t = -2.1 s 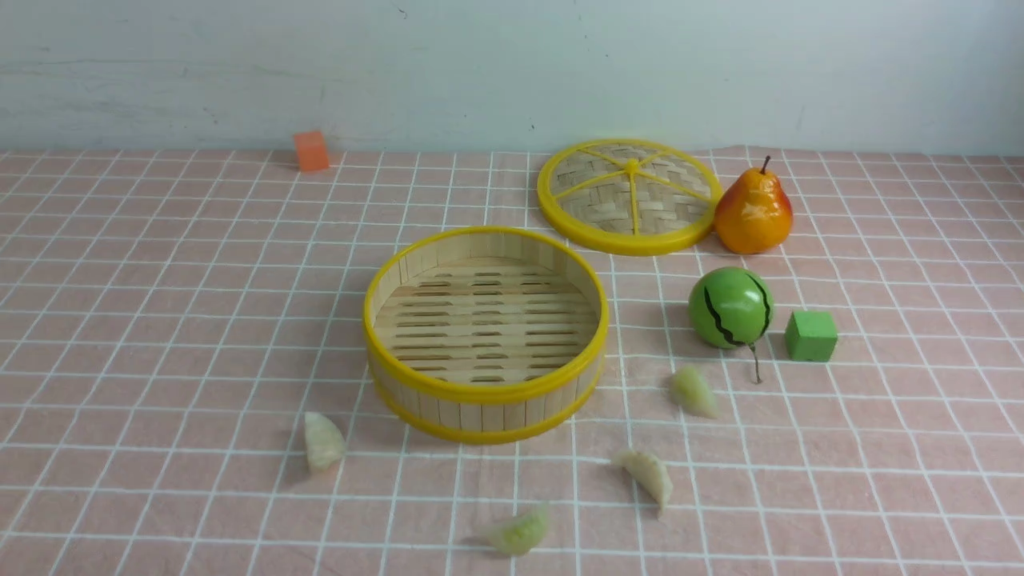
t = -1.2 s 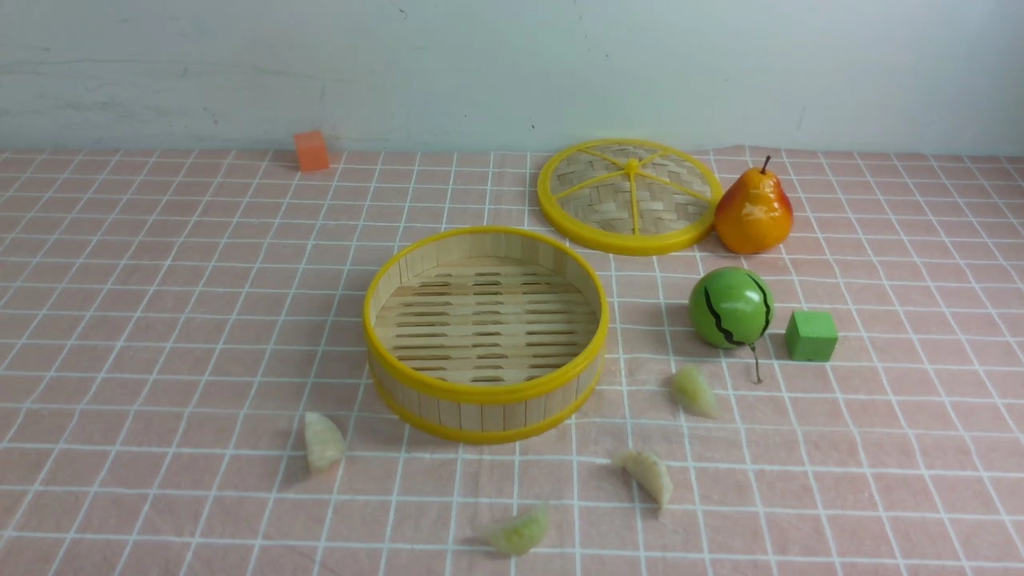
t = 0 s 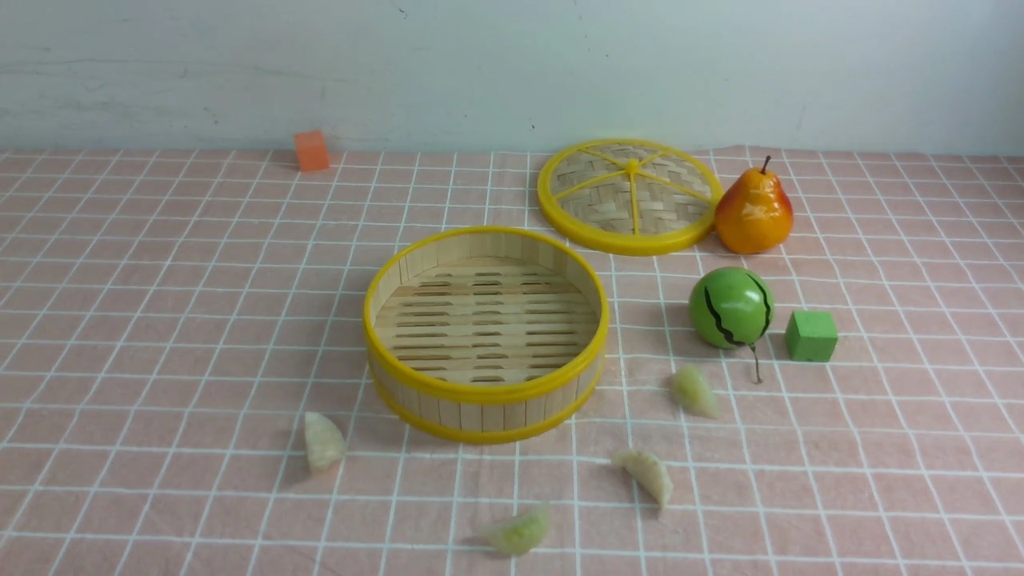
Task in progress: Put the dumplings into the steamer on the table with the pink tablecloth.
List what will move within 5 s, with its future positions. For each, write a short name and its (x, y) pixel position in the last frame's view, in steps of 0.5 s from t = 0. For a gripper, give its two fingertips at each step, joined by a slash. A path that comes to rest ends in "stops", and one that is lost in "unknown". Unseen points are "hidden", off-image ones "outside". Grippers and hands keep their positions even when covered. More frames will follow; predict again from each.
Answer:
white dumpling: (323, 442) (323, 442) (323, 442) (323, 442) (323, 442) (323, 442) (323, 442) (319, 442) (304, 430) (410, 302) (492, 282)
robot's left gripper: outside outside (25, 547)/outside (68, 548)/(60, 525) (119, 512)/(119, 512) (196, 552)/(197, 552) (224, 446)/(295, 440) (276, 451)/(340, 442) (292, 443)/(323, 441) (428, 258)/(458, 260) (484, 298)/(510, 300)
robot's right gripper: outside outside outside outside (1019, 412)/(1020, 412) (879, 566)/(880, 565) (882, 563)/(883, 561) (877, 549)/(880, 546) (872, 539)/(876, 535) (869, 536)/(874, 531) (872, 567)/(878, 560)

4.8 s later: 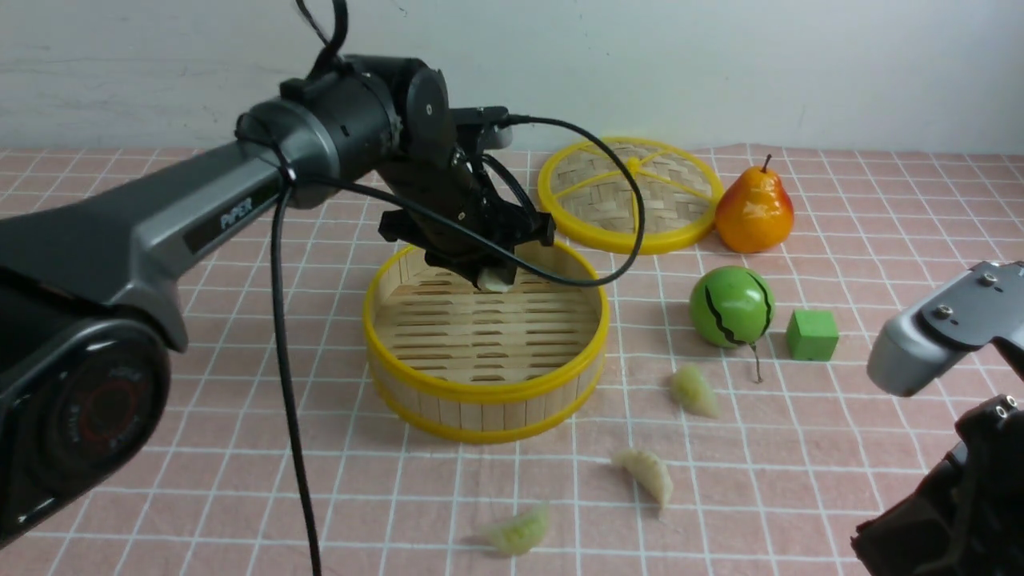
white dumpling: (494, 277) (489, 290) hidden hidden hidden hidden hidden hidden (483, 298) stops
pale green dumpling: (520, 531) (520, 531) (520, 531) (520, 531) (522, 514) (520, 468) (487, 415) (453, 361) (437, 326) stops
robot's left gripper: (489, 273)/(515, 274) (467, 283)/(519, 287) (498, 301)/(557, 337) (511, 488)/(548, 556) (501, 503)/(529, 544) (537, 423)/(558, 444) (432, 281)/(456, 287) (432, 328)/(458, 333) (412, 220)/(454, 226) (324, 63)/(333, 63) (145, 428)/(146, 428)
robot's right gripper: (866, 552)/(871, 547) (883, 564)/(890, 556) (885, 546)/(893, 537) (1006, 531)/(1016, 517) outside outside (948, 532)/(961, 519) (869, 544)/(883, 533) (828, 417)/(842, 408) (676, 439)/(686, 424) (607, 473)/(645, 420)

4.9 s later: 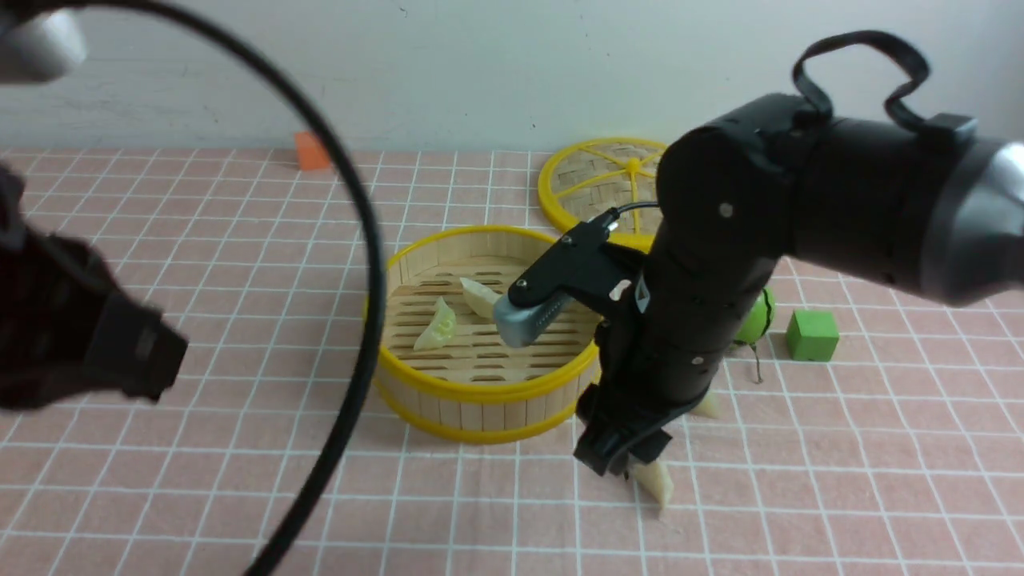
beige dumpling: (646, 475) (653, 478) (642, 468) (564, 410) (500, 363) (497, 363) stops
yellow-green dumpling: (694, 390) hidden hidden hidden (694, 390) (694, 390) (694, 390) (697, 392) (659, 353) (575, 310) (545, 340)
robot's left gripper: (169, 347)/(169, 347) (171, 564)/(171, 564) (186, 539)/(186, 539) (189, 531)/(189, 531) (189, 527)/(189, 527) (186, 526)/(188, 526) (182, 537)/(184, 538) (182, 537)/(185, 538) (182, 532)/(184, 533) stops
robot's right gripper: (606, 457)/(638, 416) (624, 467)/(671, 423) (649, 478)/(663, 464) (547, 314)/(564, 304) (487, 362)/(502, 352) (491, 282)/(547, 246) (678, 333)/(732, 301) (682, 401)/(731, 379) (679, 397)/(702, 385) (528, 304)/(551, 291) (524, 330)/(557, 315)

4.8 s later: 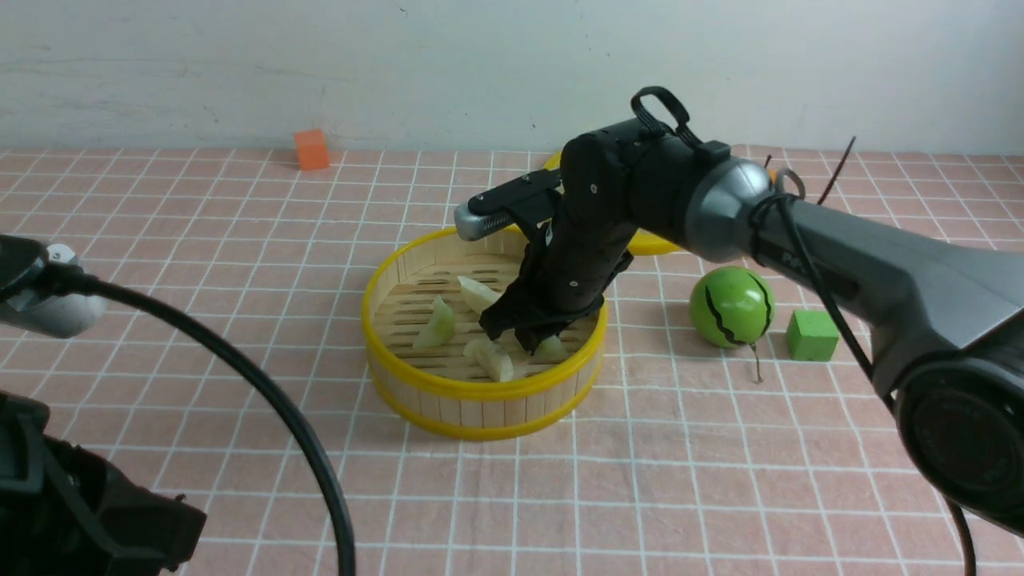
robot's left gripper: (181, 531)/(186, 533) outside outside outside outside outside outside outside outside (32, 557)/(45, 563) outside
robot's right gripper: (525, 339)/(547, 327) (535, 222)/(585, 201) (581, 161)/(581, 161) (855, 214)/(857, 212) (989, 327)/(991, 324) outside outside outside stops

